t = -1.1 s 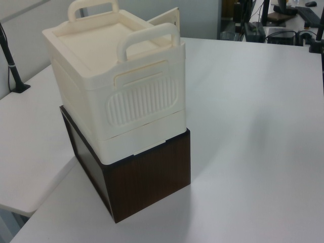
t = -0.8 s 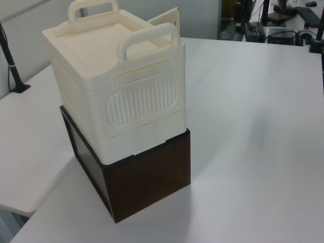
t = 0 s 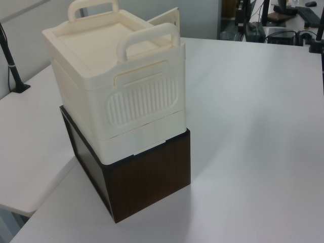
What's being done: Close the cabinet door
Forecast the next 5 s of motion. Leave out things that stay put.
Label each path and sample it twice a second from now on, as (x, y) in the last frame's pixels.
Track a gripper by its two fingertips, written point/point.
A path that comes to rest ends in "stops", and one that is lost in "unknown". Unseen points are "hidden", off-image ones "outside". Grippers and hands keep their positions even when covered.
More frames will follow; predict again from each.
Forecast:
cream plastic cabinet door: (156, 39) (156, 39) (156, 39) (156, 39) (156, 39) (156, 39) (159, 41) (167, 44) (173, 54) (163, 64) hidden
gripper: (243, 29)/(241, 32) (234, 25)/(234, 25) (206, 6)/(206, 7) outside outside (166, 10)/(166, 10) (169, 14)/(169, 15) (173, 20)/(173, 20) (187, 29)/(186, 29) (187, 33)/(187, 33) (186, 41)/(186, 41)

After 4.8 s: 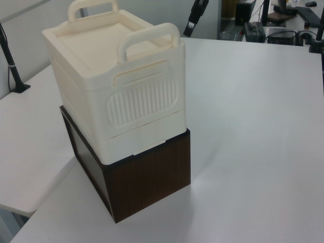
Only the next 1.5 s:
gripper: (187, 36)/(186, 37) (188, 52)/(188, 52) (220, 43)/(220, 43) (237, 30)/(236, 32)

